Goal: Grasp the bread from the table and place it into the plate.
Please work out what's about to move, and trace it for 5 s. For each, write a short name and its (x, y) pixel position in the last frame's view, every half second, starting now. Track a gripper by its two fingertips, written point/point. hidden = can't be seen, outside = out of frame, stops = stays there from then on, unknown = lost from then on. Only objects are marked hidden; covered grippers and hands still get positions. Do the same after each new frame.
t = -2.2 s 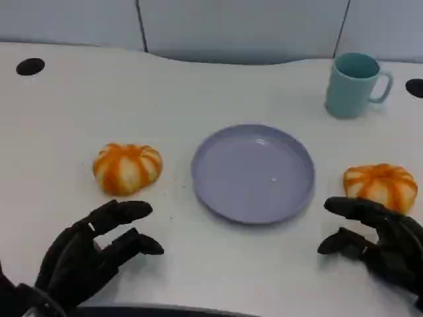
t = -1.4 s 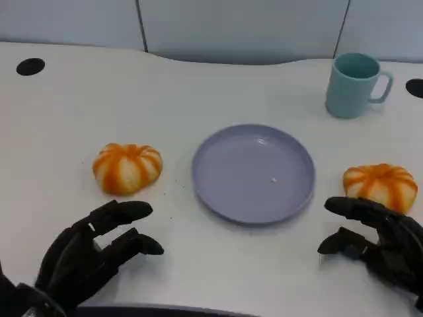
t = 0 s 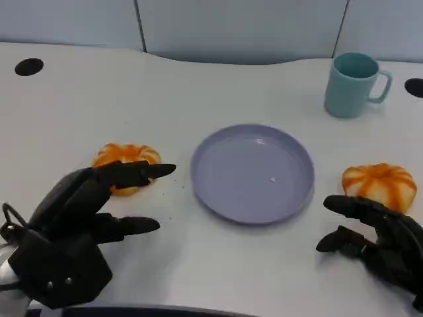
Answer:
left gripper: (159, 225)/(174, 168) (151, 214)/(172, 144) (147, 194)/(165, 116) (144, 185)/(159, 106) (142, 181)/(153, 108) (131, 175)/(130, 124) (128, 175)/(127, 125) (130, 175)/(128, 125) (130, 175)/(128, 125) (129, 178)/(127, 128) (129, 193)/(125, 140)

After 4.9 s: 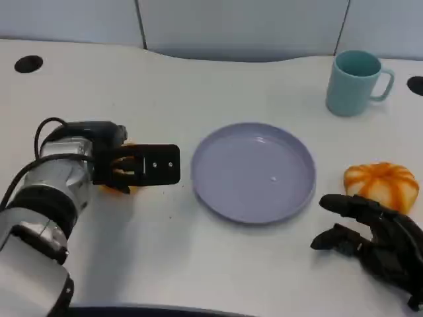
orange striped bread bun: (128, 169) (128, 169) (128, 169) (128, 169) (129, 168) (134, 171) (136, 172) (138, 174) (140, 176) stops
left gripper: (128, 192)/(124, 138) (133, 199)/(129, 147) (134, 200)/(130, 147) (135, 201)/(132, 148) (135, 202)/(133, 149) (138, 199)/(139, 152) (139, 200)/(143, 155) (140, 201)/(145, 157) (141, 203)/(148, 160) (141, 203)/(148, 160) (141, 202)/(151, 159)
right gripper: (312, 246)/(321, 201) (314, 245)/(323, 201) (314, 244)/(324, 201) (313, 244)/(325, 201) (313, 243)/(326, 201) (313, 243)/(326, 201) (314, 243)/(326, 202) (314, 245)/(328, 204) stops

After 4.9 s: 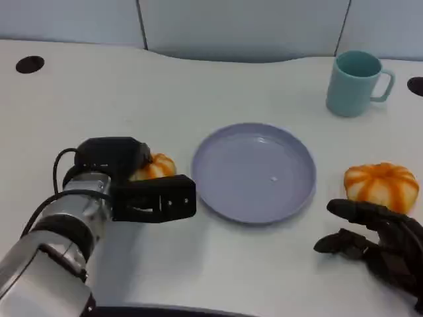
orange striped bread bun: (143, 176) (145, 172) (165, 128) (201, 137) (238, 146) (259, 154) (259, 163) (263, 174) (266, 178) stops
left gripper: (141, 203)/(151, 160) (141, 199)/(153, 157) (157, 155)/(169, 118) (190, 163)/(205, 126) (222, 171)/(242, 134) (241, 178)/(264, 142) (241, 185)/(263, 151) (243, 194)/(264, 162) (237, 193)/(264, 155) (233, 175)/(266, 127) (224, 158)/(247, 108)
right gripper: (315, 248)/(328, 206) (315, 248)/(328, 206) (311, 244)/(325, 202) (310, 246)/(322, 203) (309, 248)/(320, 205) (308, 250)/(317, 206) stops

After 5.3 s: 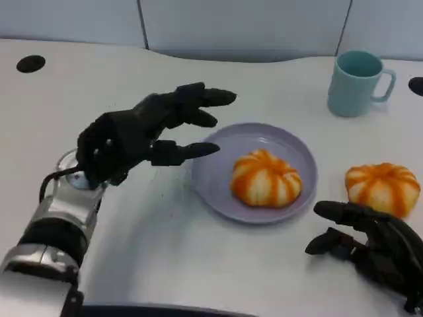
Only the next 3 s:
left gripper: (218, 148)/(235, 96) (182, 155)/(198, 108) (170, 175)/(172, 133) (163, 199)/(148, 160) (152, 243)/(134, 206) (151, 254)/(131, 218) (152, 258)/(133, 222)
right gripper: (307, 251)/(315, 208) (309, 248)/(319, 205) (310, 248)/(319, 205) (310, 248)/(318, 205) (314, 248)/(322, 205) stops

